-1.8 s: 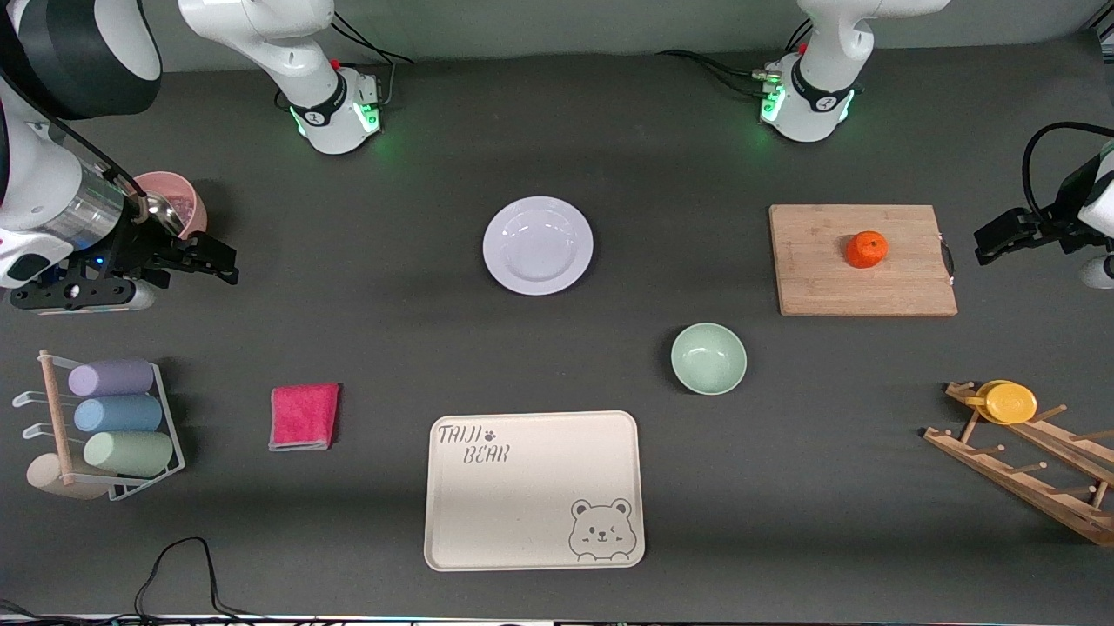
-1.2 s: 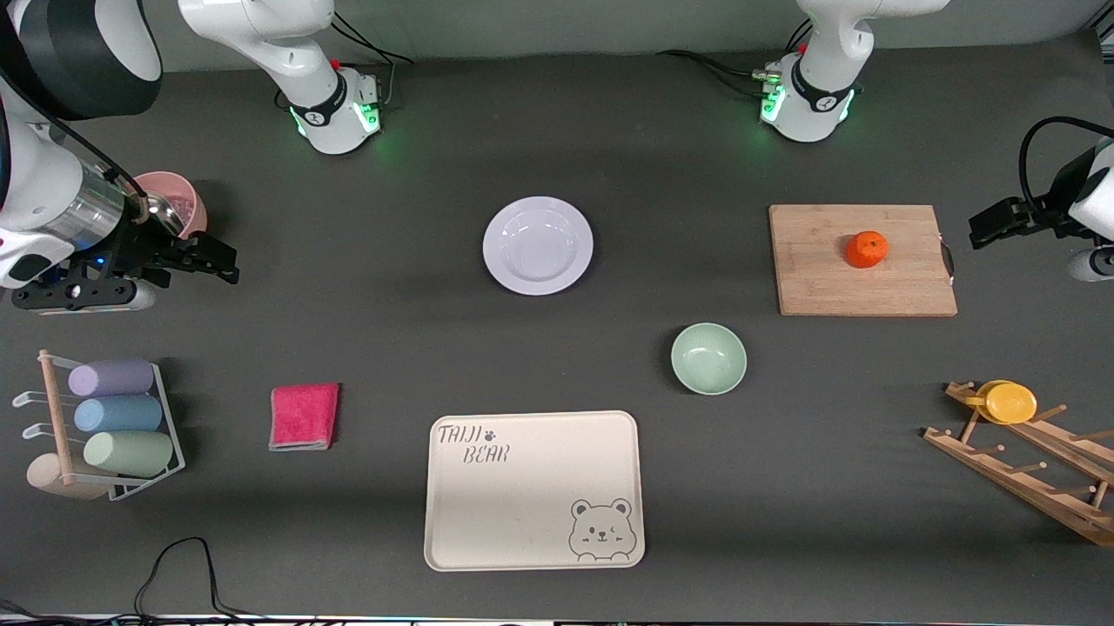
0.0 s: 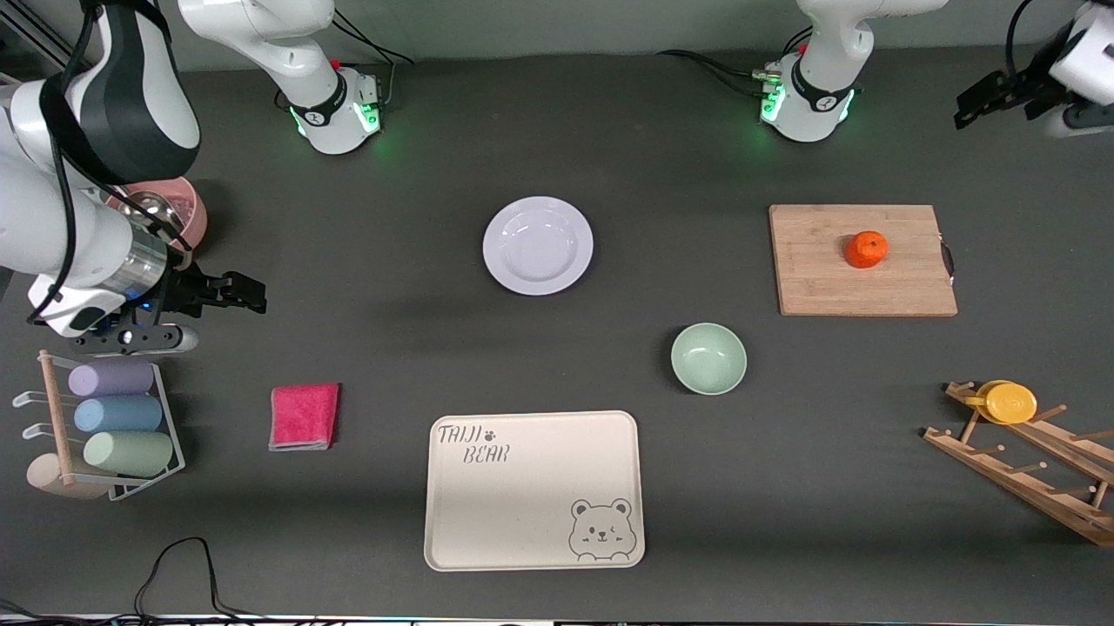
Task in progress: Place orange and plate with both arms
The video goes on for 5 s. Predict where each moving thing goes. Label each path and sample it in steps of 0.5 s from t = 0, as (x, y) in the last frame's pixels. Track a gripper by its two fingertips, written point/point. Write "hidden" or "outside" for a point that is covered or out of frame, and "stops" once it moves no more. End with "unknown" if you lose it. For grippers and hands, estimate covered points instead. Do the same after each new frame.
orange: (867, 249) (867, 249) (867, 249) (867, 249) (867, 249) (868, 249) (884, 244) (914, 236) (944, 228) (957, 202) hidden
robot's left gripper: (958, 125)/(1023, 117) (905, 200)/(958, 193) (870, 232)/(917, 226) (853, 246)/(898, 241) (852, 249)/(896, 244) (853, 249)/(896, 244) (857, 250)/(887, 246) (862, 253)/(893, 249) (915, 237)/(951, 232) (968, 189)/(1016, 185) (797, 212)/(843, 205)
robot's right gripper: (203, 312)/(262, 308) (265, 307)/(316, 302) (320, 277)/(359, 274) (392, 272)/(418, 266) (418, 276)/(434, 274) (452, 275)/(465, 268) (458, 268)/(471, 257) (456, 260)/(469, 245) (454, 269)/(469, 252) stops

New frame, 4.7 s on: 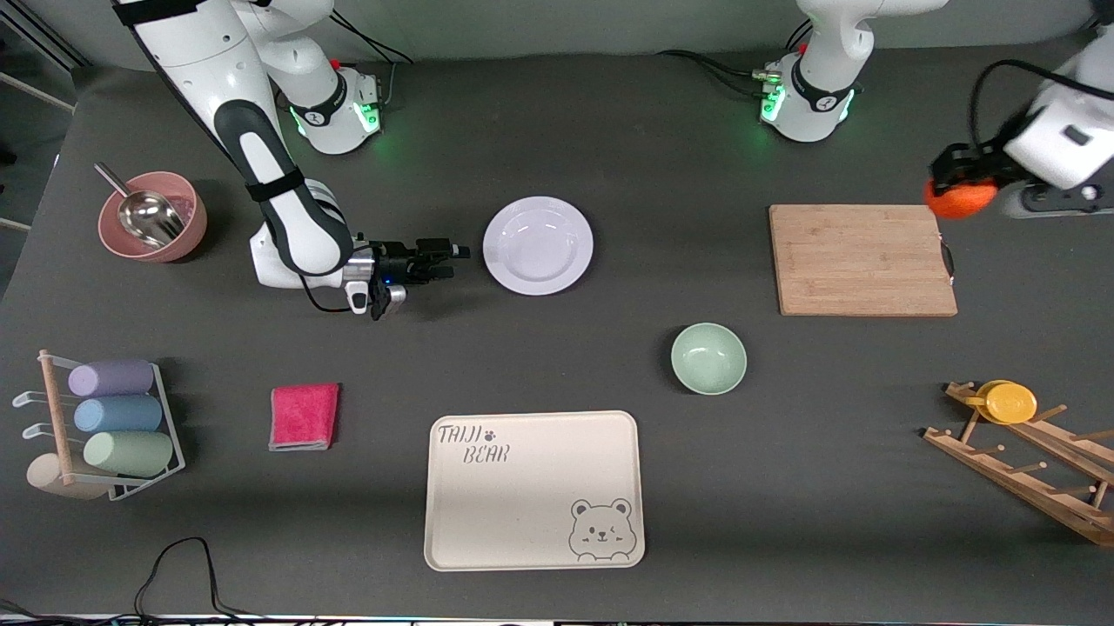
orange: (959, 191) hidden hidden hidden hidden (538, 243) stops
robot's left gripper: (939, 190)/(987, 187) (733, 230)/(776, 222) (569, 264)/(605, 254) (509, 243)/(540, 235) (516, 241)/(545, 235) (514, 244)/(552, 236) (539, 269)/(586, 257) (704, 300)/(762, 285) (883, 280)/(952, 268) (976, 251)/(1049, 239) (1006, 227)/(1082, 214)
robot's right gripper: (454, 270)/(470, 252) (455, 271)/(470, 253) (459, 271)/(474, 253) (462, 271)/(478, 254) (462, 272)/(478, 254) (473, 269)/(490, 251) (474, 272)/(490, 255) (474, 270)/(490, 254) (478, 270)/(492, 255) (494, 264)/(507, 249) (500, 261)/(505, 254)

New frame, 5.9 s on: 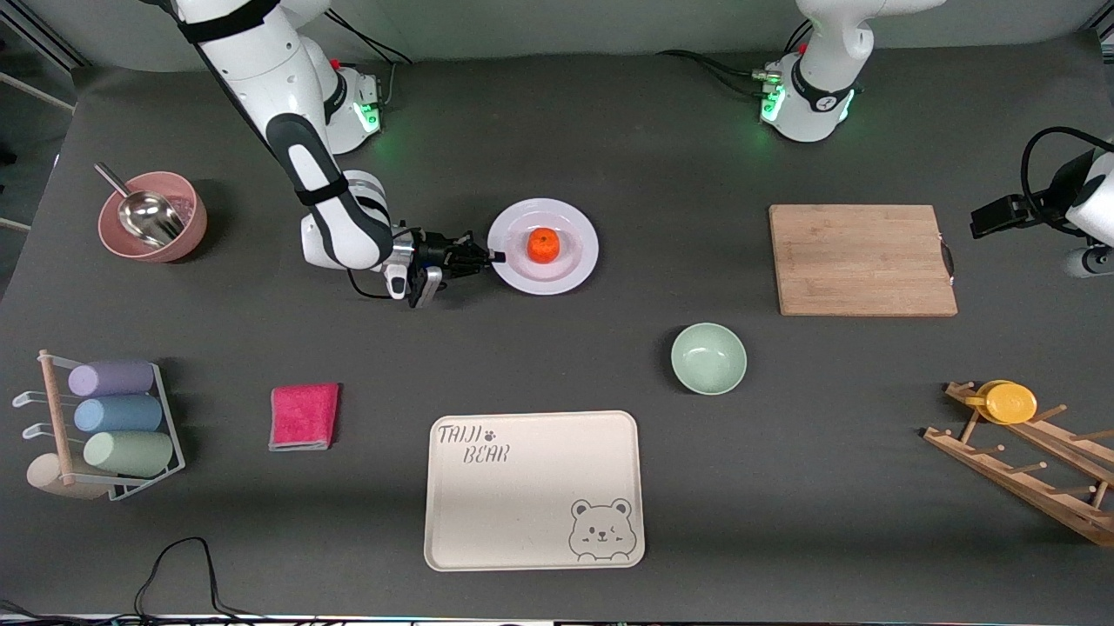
orange: (543, 245) (536, 259) (528, 279) (539, 305) (555, 373) (537, 458) (533, 495) (554, 492) stops
lavender plate: (543, 245) (535, 260) (528, 280) (537, 307) (552, 378) (532, 462) (525, 500) stops
robot's right gripper: (504, 259)/(505, 257) (496, 271)/(497, 269) (486, 287)/(487, 286) (493, 313)/(494, 312) (499, 378)/(500, 378) (477, 466)/(478, 466) (472, 506)/(472, 506) (486, 498)/(487, 498) (488, 499)/(498, 496) (456, 503)/(485, 487) (414, 504)/(452, 475)

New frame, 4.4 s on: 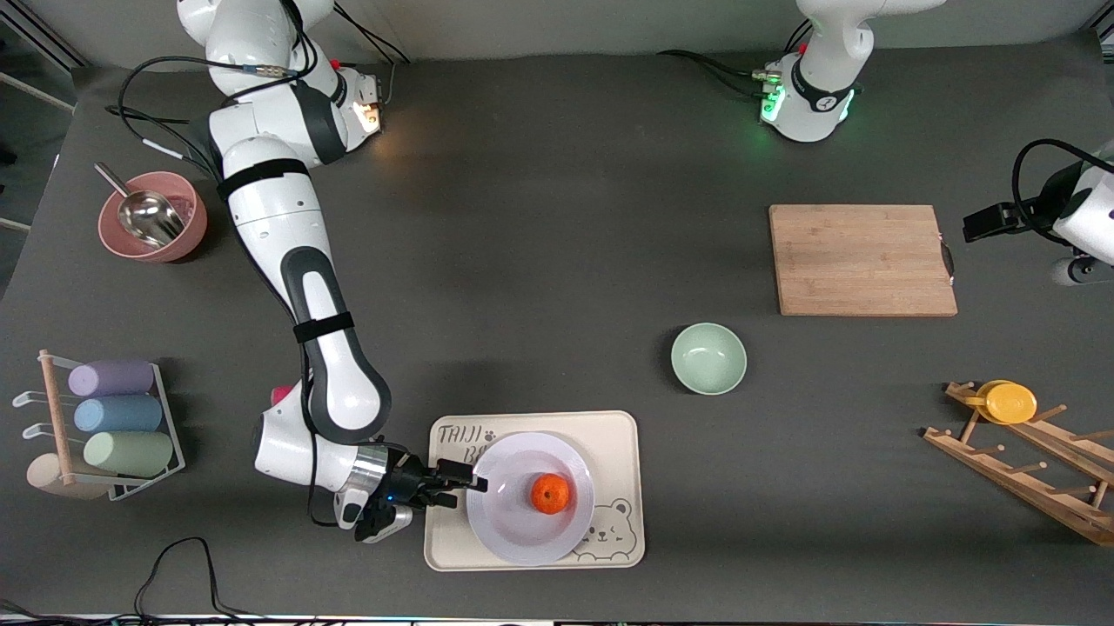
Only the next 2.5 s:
robot's left gripper: (969, 235)/(1040, 225) (969, 235)/(1040, 225) (969, 235)/(1040, 225) (967, 233)/(1038, 223) (966, 212)/(1036, 202) (963, 199)/(1033, 189)
robot's right gripper: (458, 502)/(486, 487) (427, 506)/(463, 479) (307, 469)/(355, 438) (199, 386)/(262, 370) (175, 293)/(235, 288) (169, 249)/(229, 246)

